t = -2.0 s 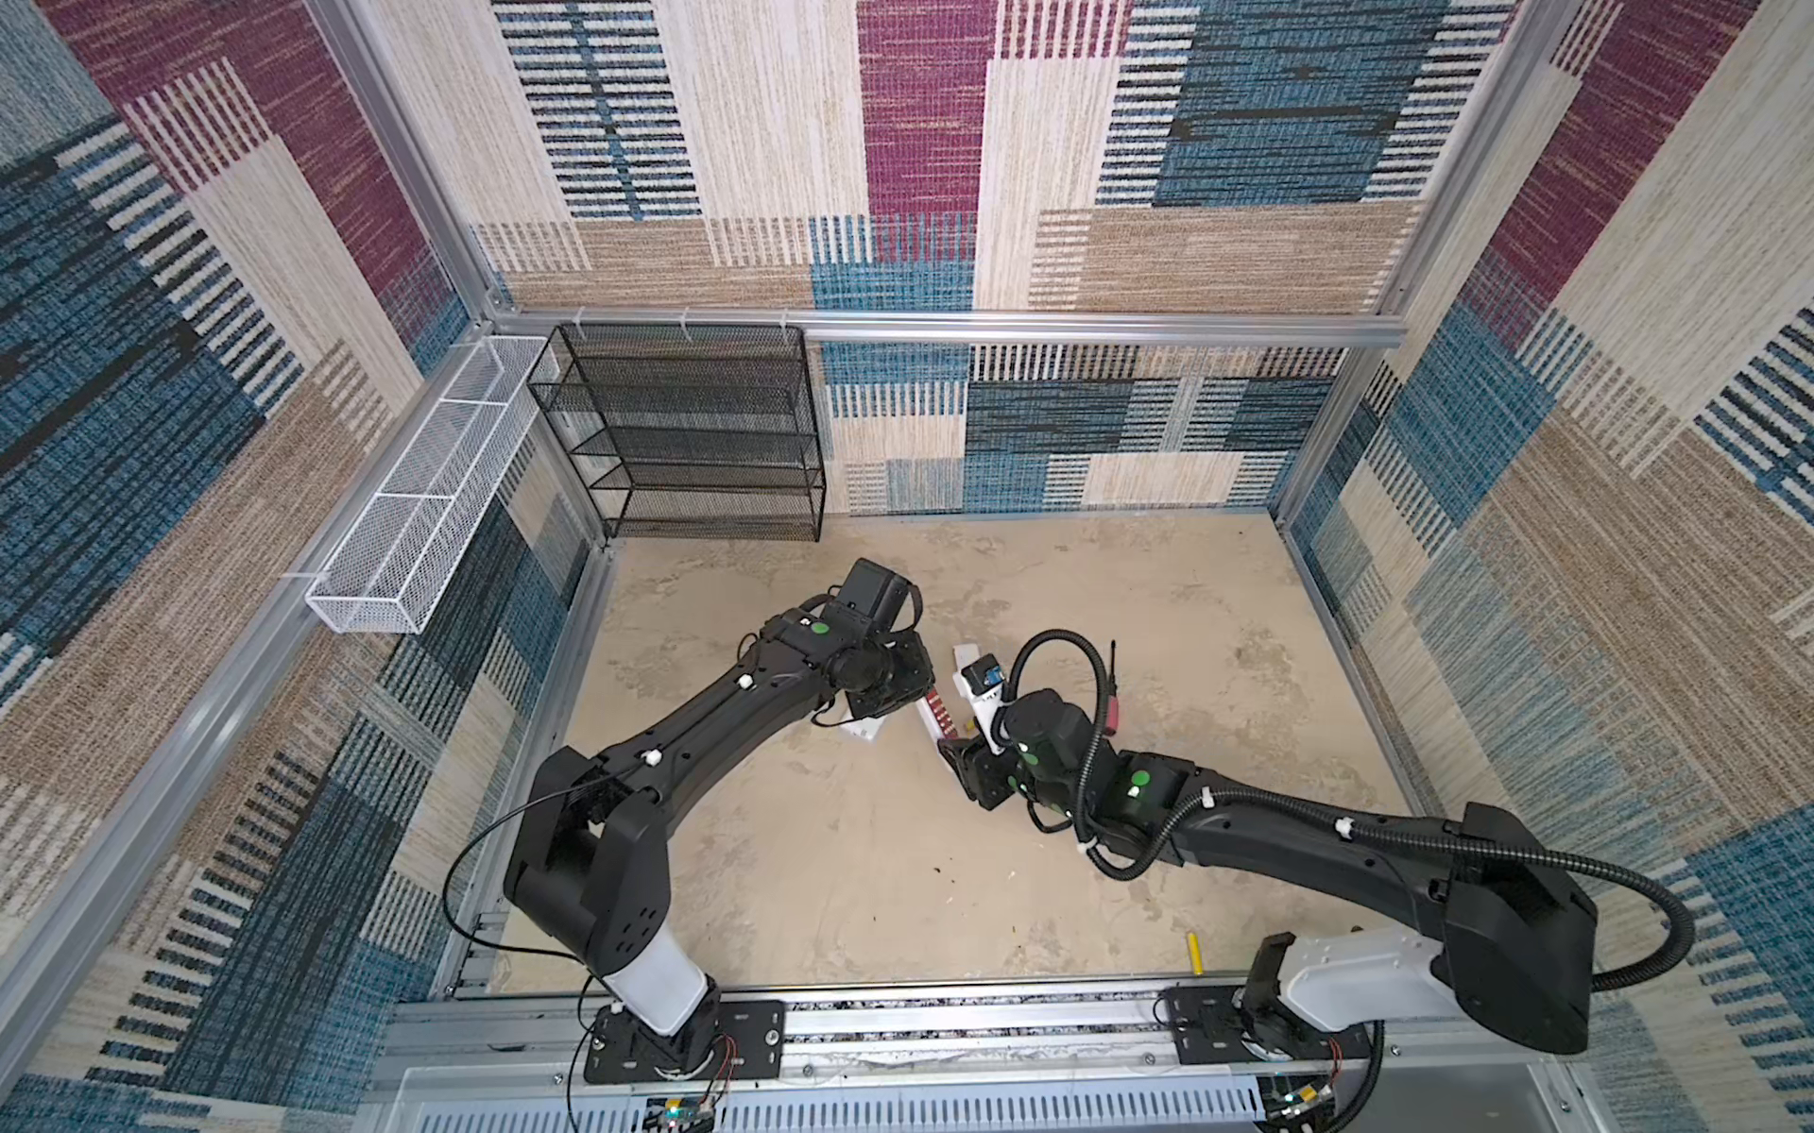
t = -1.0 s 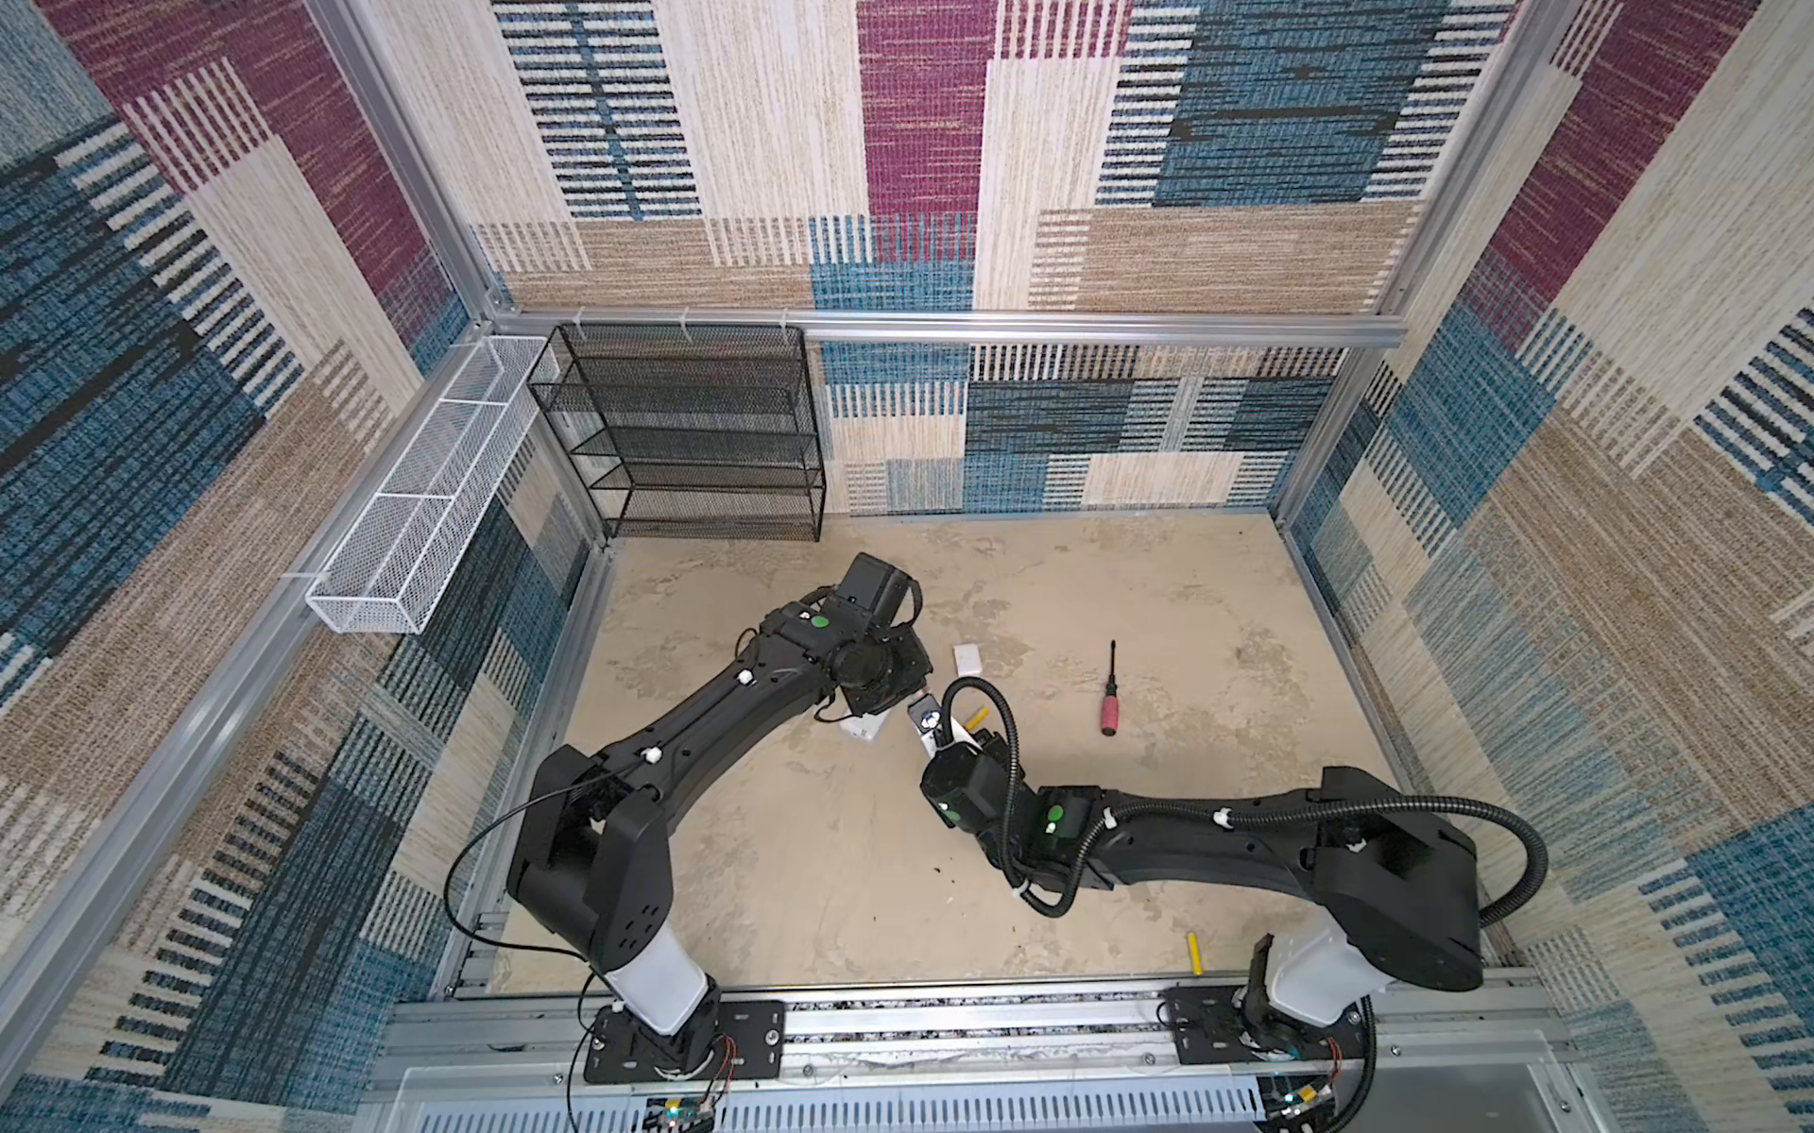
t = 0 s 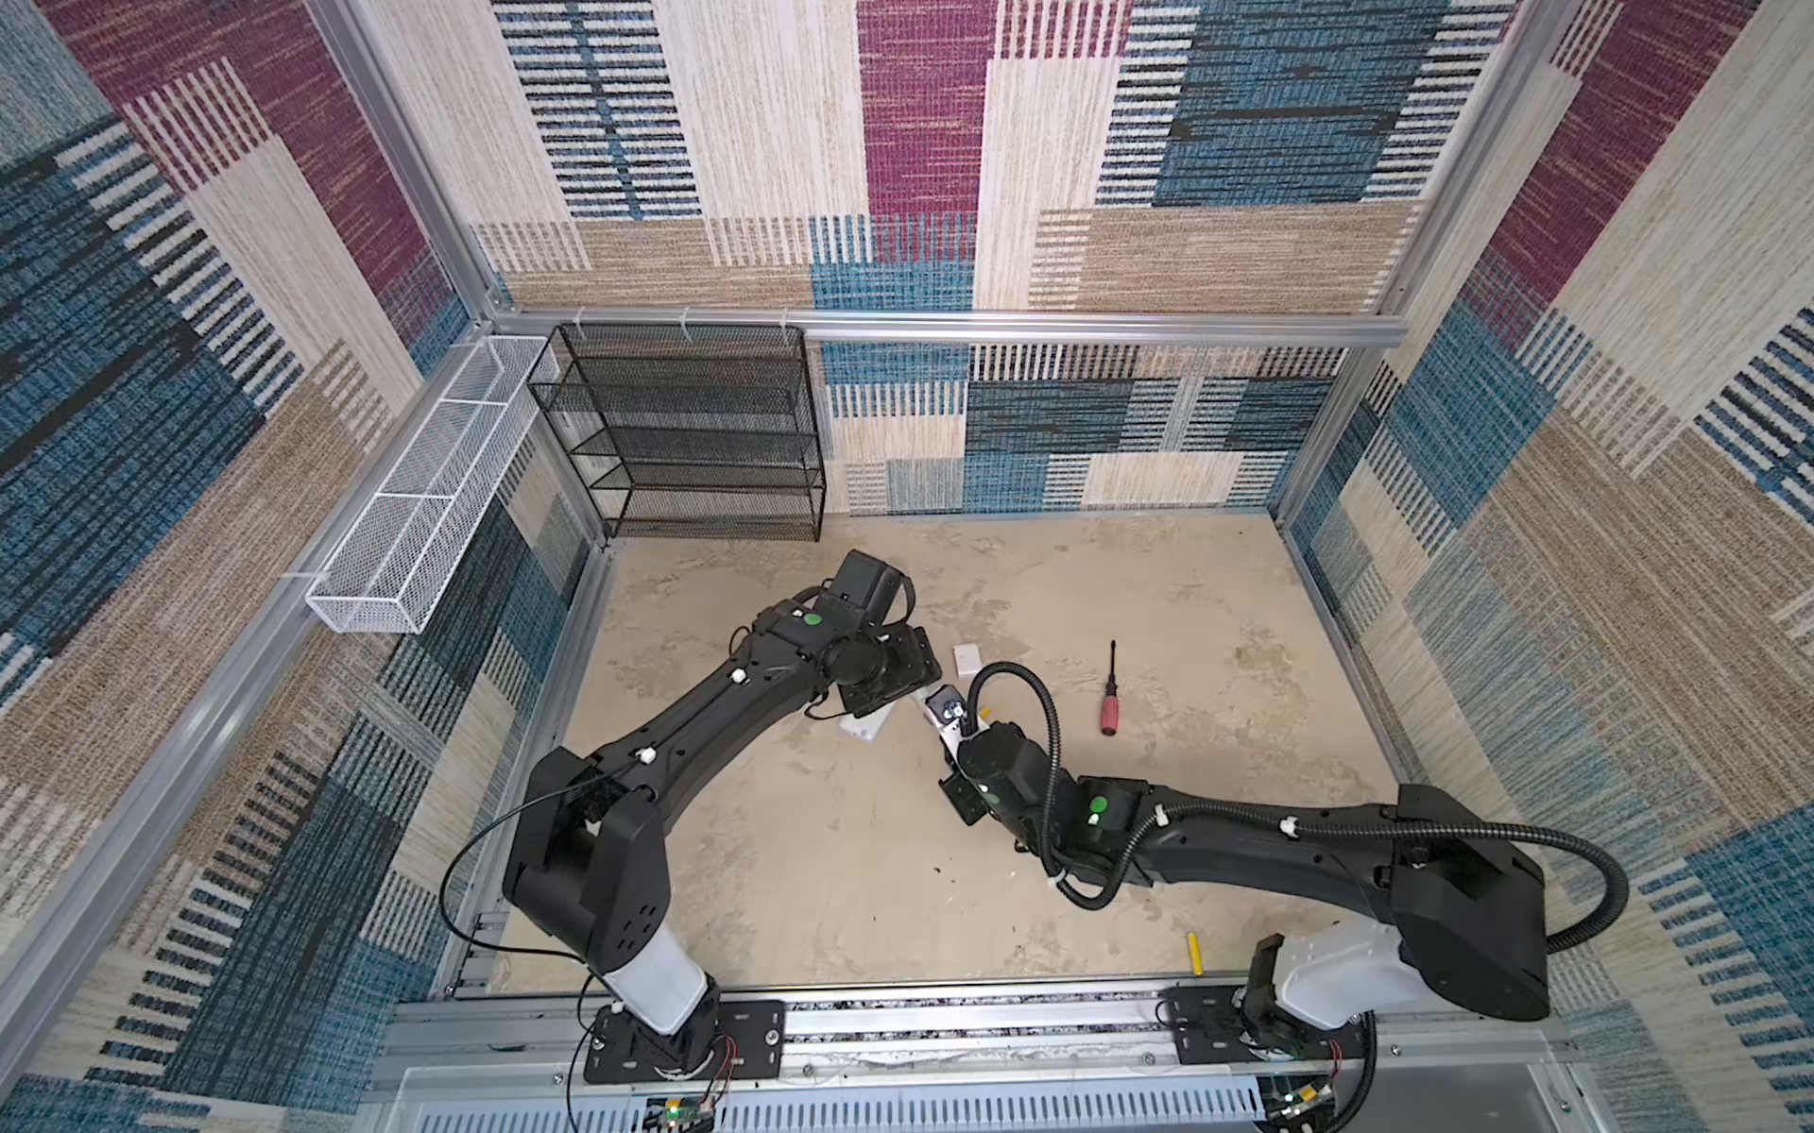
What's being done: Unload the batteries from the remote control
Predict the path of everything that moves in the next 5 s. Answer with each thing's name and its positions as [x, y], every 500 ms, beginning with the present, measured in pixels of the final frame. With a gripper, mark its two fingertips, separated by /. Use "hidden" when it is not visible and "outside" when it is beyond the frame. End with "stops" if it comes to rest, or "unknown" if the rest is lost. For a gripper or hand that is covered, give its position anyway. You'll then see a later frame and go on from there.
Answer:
white remote control with green batteries: [935, 708] [953, 696] [955, 707] [937, 711] [930, 716] [930, 719] [934, 719] [939, 686] stops
white battery cover: hidden hidden [981, 734] [973, 736] [970, 742] [969, 742] [974, 735] [978, 691] [963, 669] stops
robot's left gripper: [893, 693]/[939, 671] [854, 640]/[924, 640] [878, 619]/[932, 670] [885, 656]/[910, 721] [908, 681]/[917, 738] [913, 697]/[915, 726] [913, 714]/[913, 728] [911, 679]/[914, 690] [903, 687]/[911, 692] [899, 680]/[908, 685] [911, 690]/[918, 697]
robot's right gripper: [945, 739]/[955, 732] [970, 730]/[979, 722] [975, 732]/[983, 723] [971, 739]/[977, 729] [964, 742]/[968, 732] [962, 742]/[966, 731] [966, 744]/[971, 729] [979, 701]/[1022, 653] [997, 693]/[1030, 670] [980, 695]/[1009, 658] [975, 673]/[991, 641]

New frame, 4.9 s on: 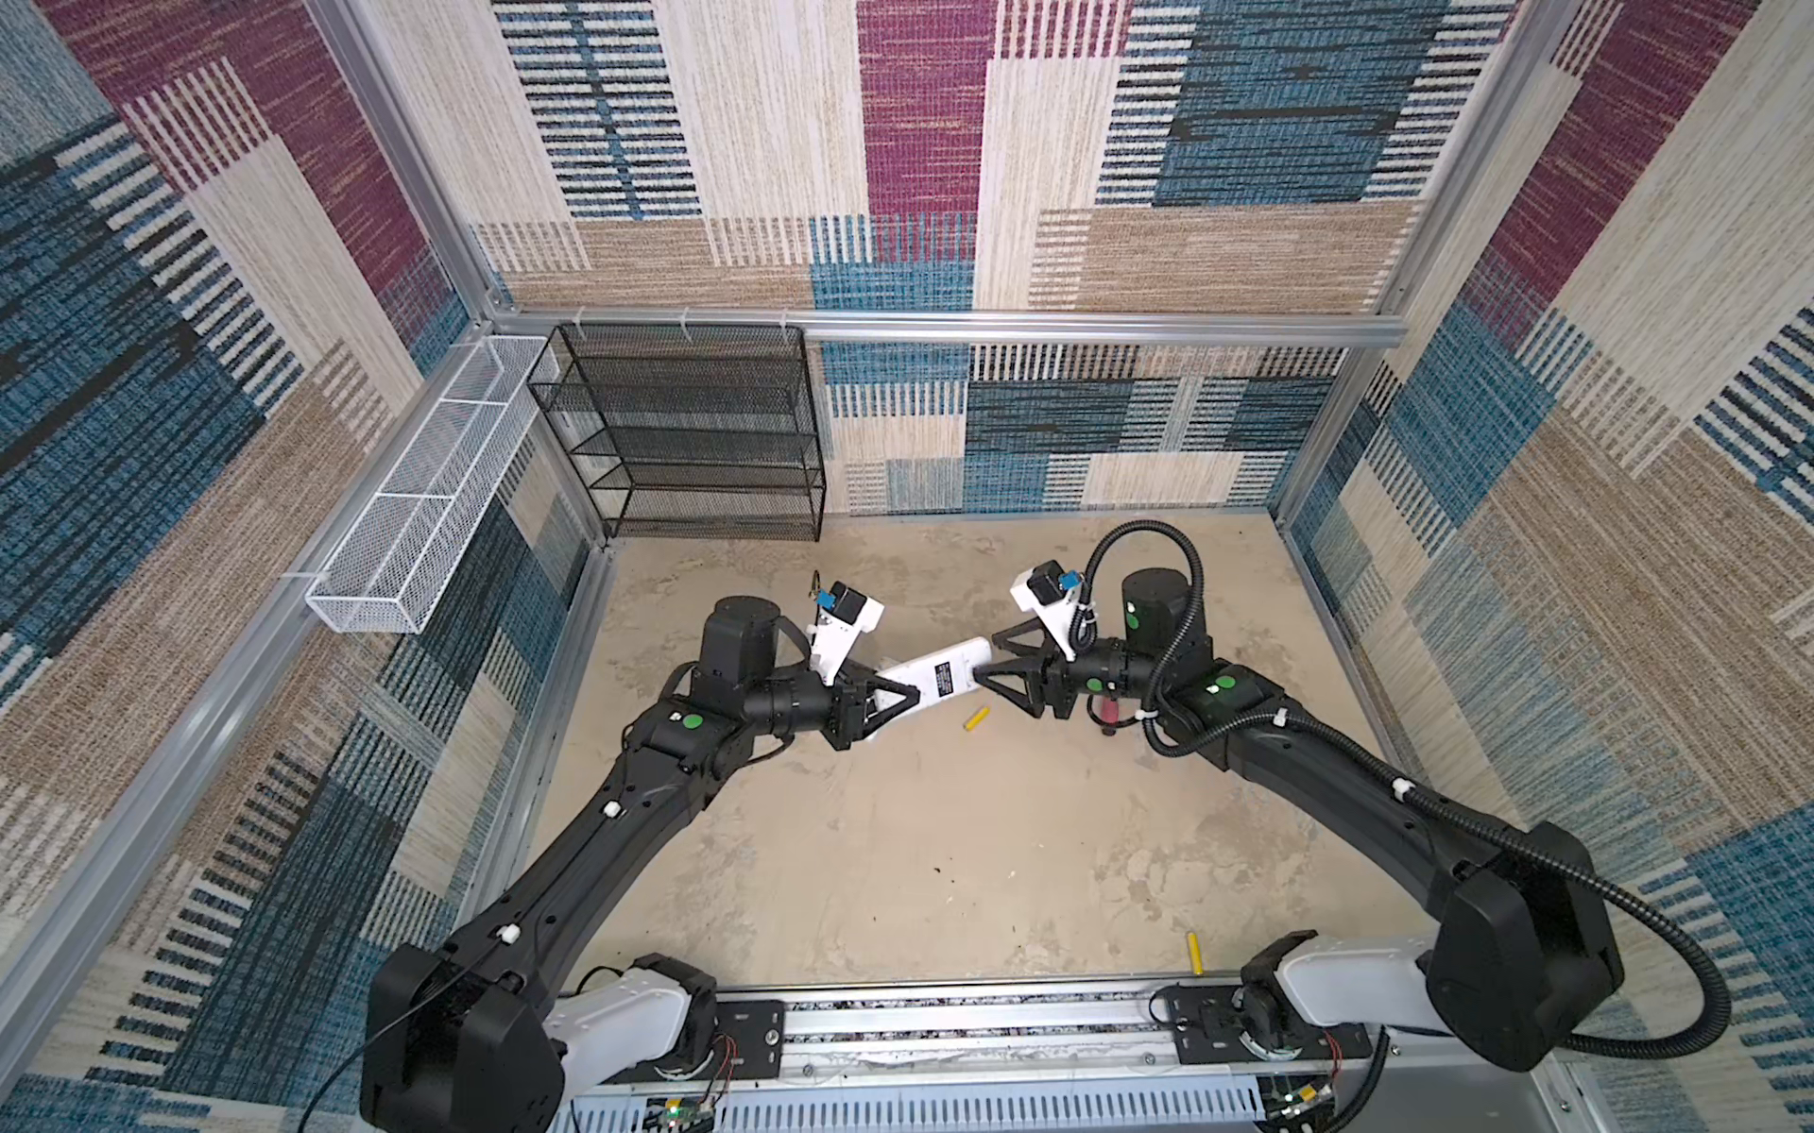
white remote control with green batteries: [935, 677] [937, 681] [940, 681] [944, 680] [948, 676] [950, 668] [951, 659] [943, 640] [935, 621] [926, 616] [915, 635]
white battery cover: [975, 663] [977, 669] [978, 670] [983, 670] [987, 667] [988, 660] [990, 654] [994, 654] [998, 654] [1000, 718] [998, 878]
robot's left gripper: [910, 689]/[917, 696] [912, 693]/[920, 701] [913, 694]/[920, 702] [920, 689]/[927, 695] [925, 682]/[932, 687] [926, 677]/[932, 680] [928, 669]/[935, 671] [925, 657]/[932, 657] [919, 641]/[925, 640] [906, 598]/[913, 597] [897, 622]/[905, 621]

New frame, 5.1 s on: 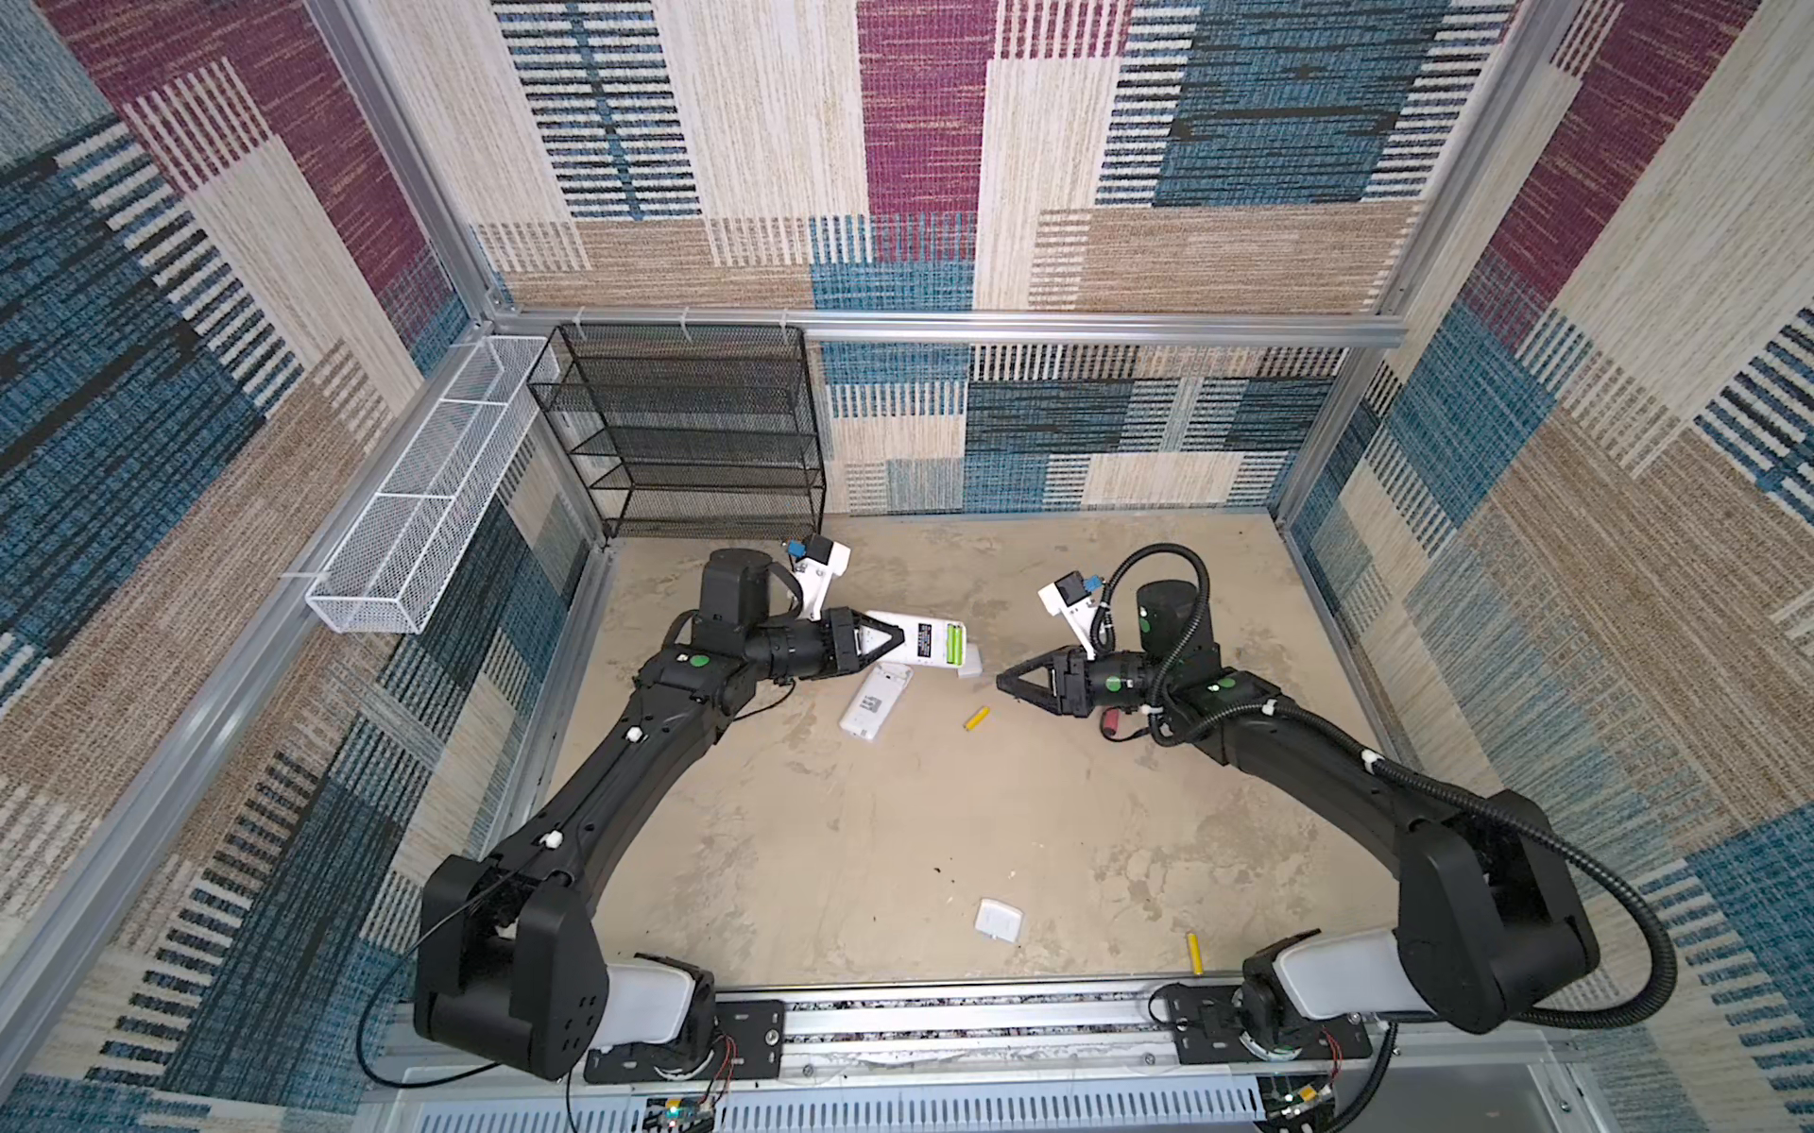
white remote control with green batteries: [913, 640] [913, 669] [919, 684] [923, 692] [928, 709] [941, 740] [934, 767] [920, 780] stops
robot's left gripper: [894, 637]/[902, 635] [896, 670]/[904, 668] [909, 686]/[916, 685] [910, 688]/[917, 687] [910, 688]/[918, 687] [840, 668]/[895, 662] [796, 684]/[859, 670] [780, 694]/[844, 675] [770, 718]/[836, 695] stops
robot's right gripper: [998, 682]/[1005, 677] [985, 704]/[1008, 670] [934, 732]/[952, 673] [924, 717]/[935, 667] [925, 712]/[932, 678] [942, 766]/[953, 728] [933, 793]/[948, 761] [921, 806]/[941, 773] [926, 807]/[952, 768] [944, 837]/[971, 801] [922, 849]/[944, 818]

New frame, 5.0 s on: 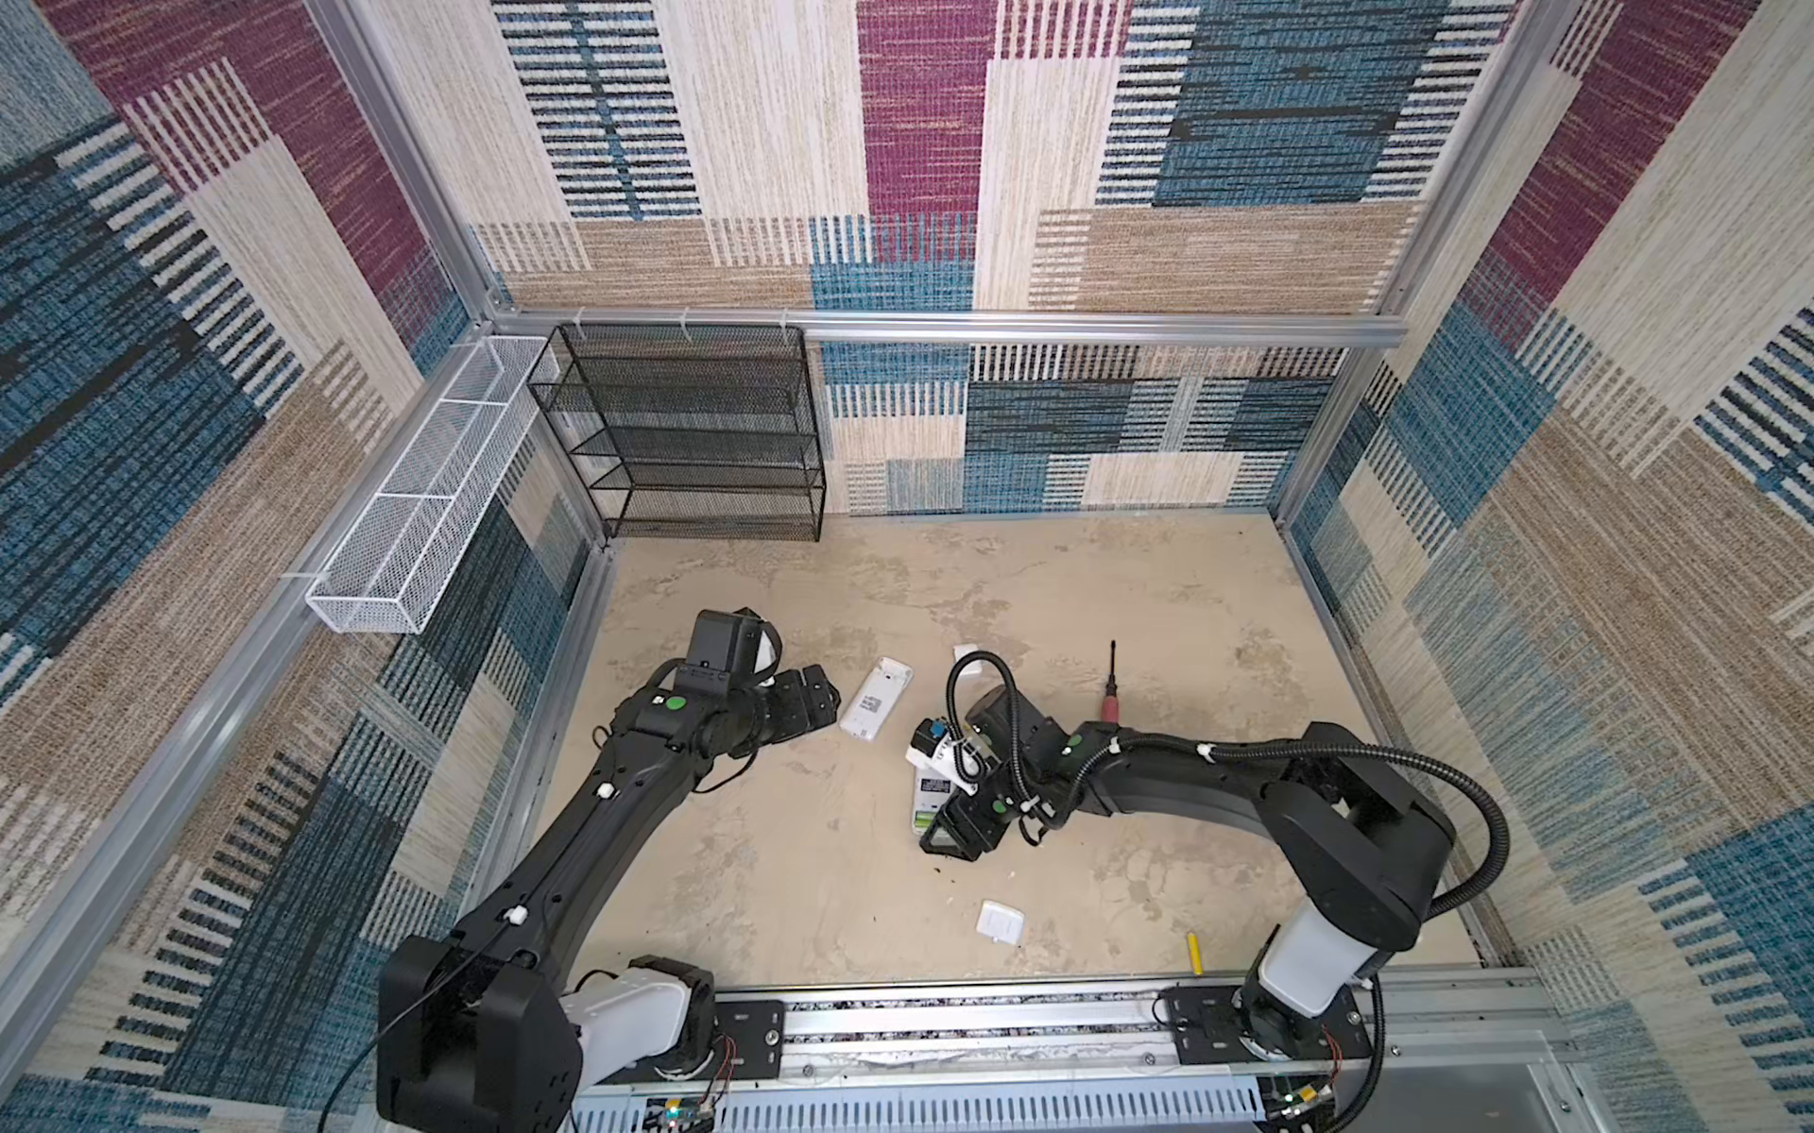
red-handled screwdriver: [1108, 691] [1108, 691] hidden hidden hidden [1006, 688] [972, 696] [941, 700] [938, 700] [944, 697] [944, 677]
robot's left gripper: [777, 720]/[837, 697] [779, 721]/[841, 697] [787, 717]/[847, 694] [793, 719]/[851, 696] [797, 720]/[853, 698] [812, 714]/[864, 693] [847, 675]/[882, 654] [893, 654]/[910, 640] [910, 654]/[911, 652] [904, 648]/[906, 646] [896, 631]/[897, 628]
robot's right gripper: [924, 848]/[946, 816] [901, 814]/[920, 785] [1033, 688]/[1069, 687] [1089, 701]/[1119, 704] [1099, 710]/[1110, 711] [1061, 717]/[1072, 715] [984, 739]/[994, 730] [960, 735]/[969, 725] [951, 728]/[960, 717] [949, 729]/[975, 696] [971, 701]/[995, 662]

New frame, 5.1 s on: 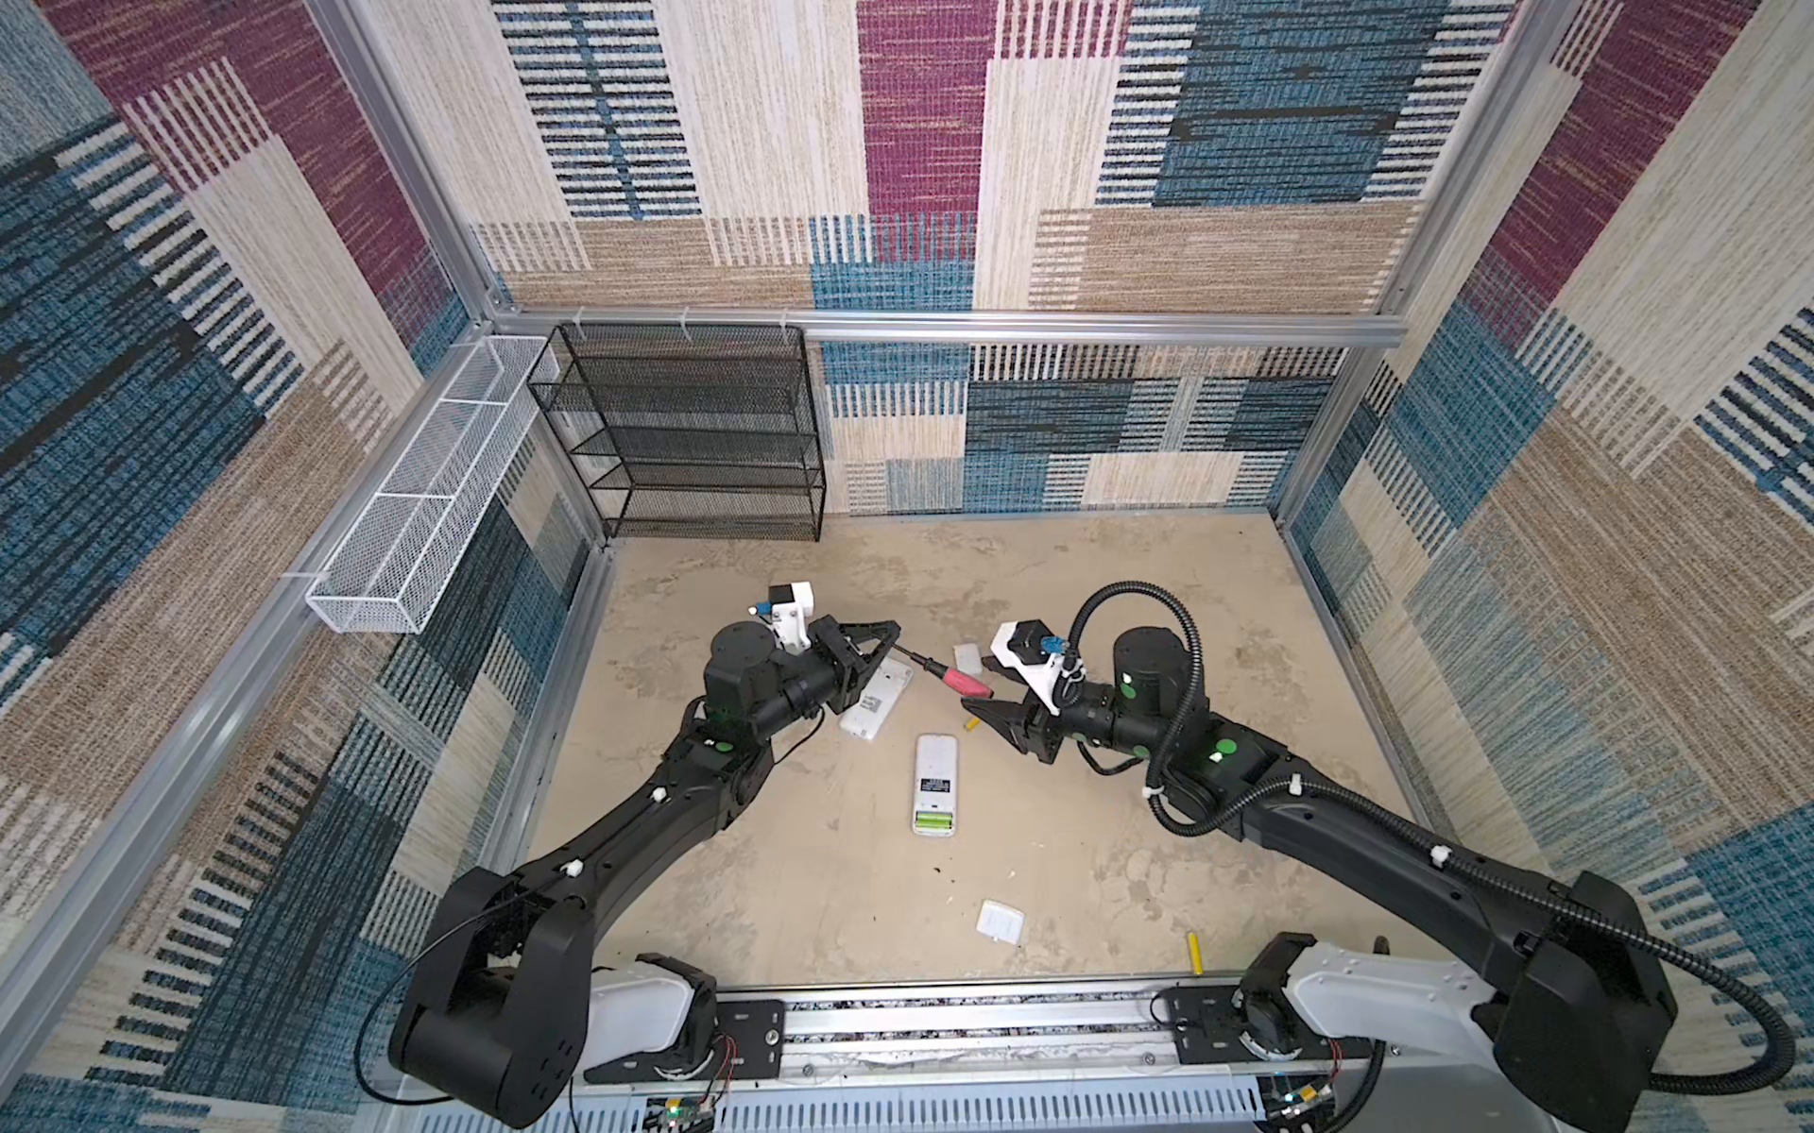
red-handled screwdriver: [944, 671] [944, 668] [944, 668] [961, 670] [991, 679] [1013, 697] [1022, 702] [1025, 708] [1008, 754] [981, 805] [958, 816]
robot's left gripper: [896, 628]/[897, 626] [897, 623]/[897, 621] [897, 623]/[897, 621] [878, 650]/[911, 609] [866, 727]/[928, 705] [890, 749]/[958, 743] [897, 764]/[960, 765] [899, 761]/[945, 766] stops
robot's right gripper: [963, 702]/[982, 664] [955, 701]/[967, 675] [954, 685]/[960, 674] [983, 684]/[991, 671] [1029, 722]/[1038, 709] [1053, 731]/[1062, 719] [1053, 731]/[1063, 719] [1060, 734]/[1069, 721] [1054, 765]/[1062, 751] [1007, 823]/[1010, 807] [990, 830]/[992, 814]

